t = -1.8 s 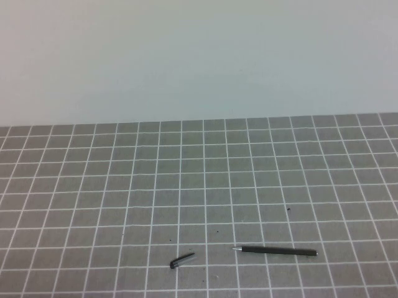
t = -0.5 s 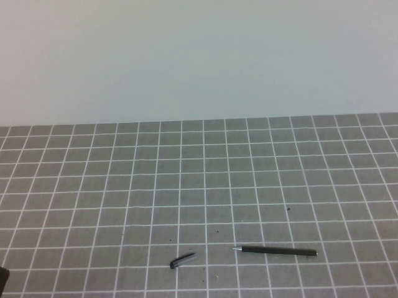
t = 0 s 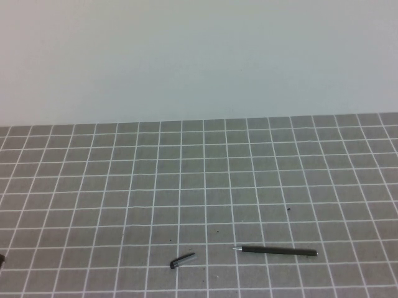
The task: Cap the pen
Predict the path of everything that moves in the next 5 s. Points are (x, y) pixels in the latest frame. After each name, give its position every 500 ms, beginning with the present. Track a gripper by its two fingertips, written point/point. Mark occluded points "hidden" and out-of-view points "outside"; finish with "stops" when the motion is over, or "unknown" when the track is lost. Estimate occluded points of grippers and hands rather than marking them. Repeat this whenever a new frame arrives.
robot's left gripper: (4, 261)/(4, 261) outside (96, 166)/(96, 166) (137, 162)/(137, 162) (150, 234)/(150, 234) (171, 242)/(171, 242) (191, 251)/(191, 252) (195, 262)/(200, 274) (197, 268)/(202, 280) (191, 258)/(198, 269) (201, 260)/(210, 278)
robot's right gripper: outside outside outside outside (388, 206)/(388, 206) (339, 238)/(339, 238) (338, 238)/(338, 238) (338, 239)/(338, 239) (336, 255)/(336, 255) (332, 252)/(332, 252) (331, 251)/(331, 251)

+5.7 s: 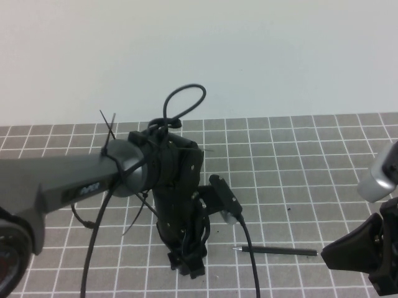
pen cap: hidden hidden hidden hidden hidden (162, 206) (163, 206) (164, 206) (166, 205) (169, 200) (175, 187)
black pen: (276, 251) (276, 251) (276, 251) (276, 251) (276, 251) (276, 251) (276, 251) (276, 251) (280, 247) (290, 221) (305, 168)
robot's left gripper: (203, 278)/(211, 297) (204, 291)/(206, 296) (199, 278)/(201, 283) (195, 243)/(196, 248) (199, 239)/(201, 244) (183, 231)/(184, 236) (188, 233)/(190, 239) (188, 233)/(190, 239) (189, 232)/(191, 237) (193, 221)/(195, 226) (203, 204)/(205, 209)
robot's right gripper: (331, 252)/(331, 252) (331, 252)/(331, 252) (335, 258)/(335, 258) (362, 233)/(362, 233) (363, 209)/(363, 209) (303, 208)/(303, 208) (281, 237)/(281, 227) (288, 244)/(286, 232) (288, 250)/(287, 246) (310, 198)/(309, 193) (347, 140)/(347, 134)

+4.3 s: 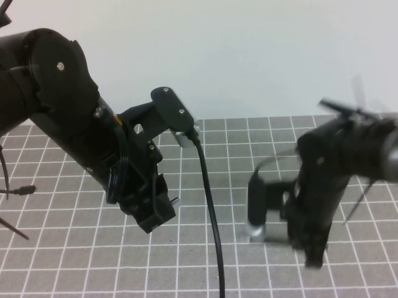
pen cap: (167, 205) (173, 192) (181, 185) (193, 191) (198, 192) (204, 194) (207, 195) (214, 194) (216, 195) (211, 198) (208, 200)
black pen: (285, 242) (299, 189) (311, 144) (313, 122) (289, 138) (266, 153) (256, 160) (256, 162) (252, 167) (246, 172) (242, 176)
robot's left gripper: (191, 232)/(193, 237) (198, 197)/(201, 202) (201, 214)/(203, 220) (209, 217)/(212, 222) (221, 206)/(224, 211) (232, 212)/(235, 217) (232, 212)/(235, 217) (239, 215)/(241, 220) (245, 209)/(248, 213) (243, 221)/(246, 225) (245, 224)/(248, 228)
robot's right gripper: (298, 236)/(297, 232) (335, 156)/(335, 151) (326, 154)/(327, 149) (314, 70)/(313, 64) (308, 83)/(307, 78) (288, 114)/(286, 109) (277, 122)/(275, 118) (271, 124)/(269, 120) (266, 128)/(263, 124) (243, 147)/(240, 143) (239, 151)/(236, 147)

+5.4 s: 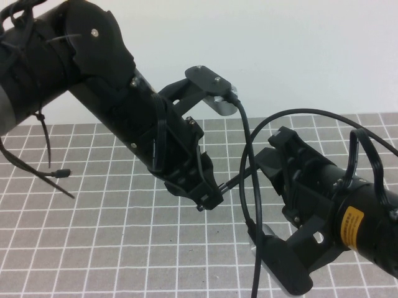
pen cap: (212, 198) (200, 187) (239, 157) hidden hidden hidden (263, 232) stops
black pen: (246, 173) (241, 168) (280, 157) hidden hidden hidden (290, 256) stops
robot's left gripper: (244, 219)/(247, 223) (225, 196)/(233, 206) (191, 175)/(199, 185) (195, 180)/(195, 180) (195, 180)/(195, 180) (189, 206)/(189, 206) (189, 206)/(189, 206) (189, 206)/(189, 206) (220, 195)/(220, 195) (255, 185)/(256, 185) (269, 191)/(269, 191)
robot's right gripper: (246, 146)/(244, 142) (248, 140)/(245, 136) (293, 142)/(293, 137) (291, 216)/(295, 213) (284, 250)/(288, 248) (280, 259)/(283, 256) (288, 255)/(306, 241) (397, 106)/outside outside outside outside

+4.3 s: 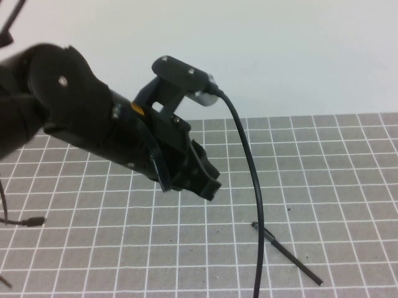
robot's left gripper: (240, 197)/(240, 197) (268, 192)/(268, 192) (270, 196)/(270, 196) (268, 197)/(268, 198) (170, 109)/(170, 109) (32, 113)/(32, 113) outside outside outside outside outside

